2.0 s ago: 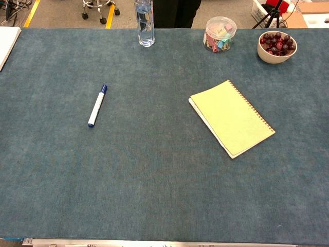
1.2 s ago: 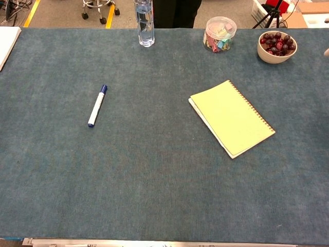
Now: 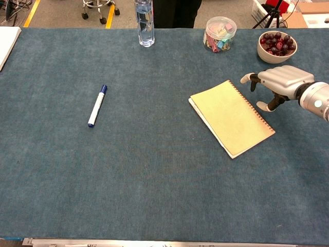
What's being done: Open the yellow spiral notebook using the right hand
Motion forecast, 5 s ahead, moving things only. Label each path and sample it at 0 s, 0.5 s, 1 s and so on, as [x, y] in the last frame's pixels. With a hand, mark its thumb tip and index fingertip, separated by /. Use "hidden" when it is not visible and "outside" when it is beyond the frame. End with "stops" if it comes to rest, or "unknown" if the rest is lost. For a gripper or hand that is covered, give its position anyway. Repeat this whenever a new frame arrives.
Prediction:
yellow spiral notebook: [231, 118] [231, 118] [221, 122] [208, 129] [208, 129] [208, 129] [217, 128] [229, 121] [236, 114] stops
right robot hand: [258, 104]/[242, 82] [248, 108]/[233, 86] [227, 109]/[211, 87] [197, 114]/[179, 93] [181, 130]/[159, 102] [173, 162]/[149, 126] [188, 175]/[161, 138] [214, 167]/[185, 126] [232, 152]/[201, 107] [257, 134]/[231, 90] [271, 129]/[247, 89]

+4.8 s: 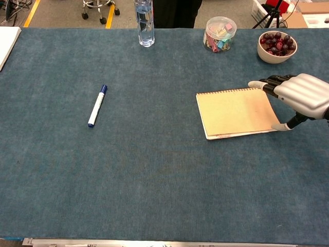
yellow spiral notebook: [237, 112] [237, 112] [233, 108] [229, 105] [229, 105] [229, 105] [229, 105] [230, 109] [235, 118] [239, 121] [239, 121]
right robot hand: [272, 127]/[249, 84] [268, 134]/[245, 95] [259, 130]/[236, 93] [246, 127]/[225, 89] [221, 114]/[203, 78] [208, 105]/[194, 72] [201, 103]/[189, 71] [197, 109]/[185, 78] [199, 128]/[184, 96] [231, 130]/[210, 92] [272, 118]/[247, 75]

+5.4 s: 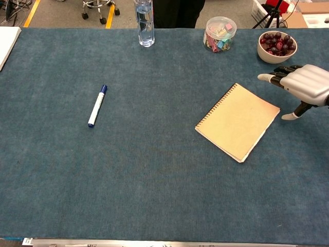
yellow spiral notebook: [239, 121] [234, 121] [222, 118] [221, 117] [220, 117] [218, 116] [211, 115] [206, 114] [224, 117] [248, 123] [246, 122]
right robot hand: [282, 117]/[258, 77] [274, 113]/[251, 74] [254, 102]/[232, 63] [255, 102]/[230, 69] [254, 120]/[230, 97] [244, 122]/[222, 105] [237, 118]/[225, 111] [230, 109]/[224, 107] [246, 99]/[241, 99] [251, 93]/[245, 92] [222, 89]/[214, 86]

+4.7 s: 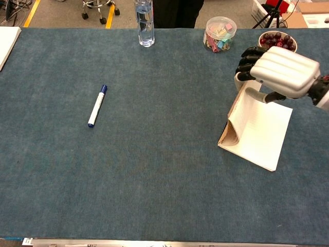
yellow spiral notebook: [256, 125] [239, 120] [232, 120] stops
right robot hand: [247, 90]/[239, 89] [206, 89]/[197, 85] [195, 92]/[184, 88] [187, 92]/[168, 81] [194, 99]/[171, 86] [198, 102]/[176, 90] [192, 103]/[172, 90] [202, 79]/[183, 62] [262, 49]/[242, 24] [301, 61]/[281, 30] [292, 92]/[268, 51]

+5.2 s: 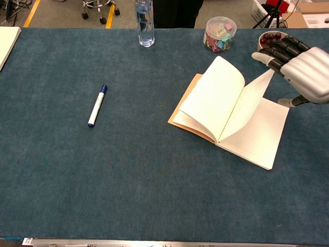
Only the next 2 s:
right robot hand: [279, 101]/[252, 56] [244, 102]/[214, 62] [221, 100]/[189, 63] [223, 94]/[194, 54] [251, 76]/[228, 21]

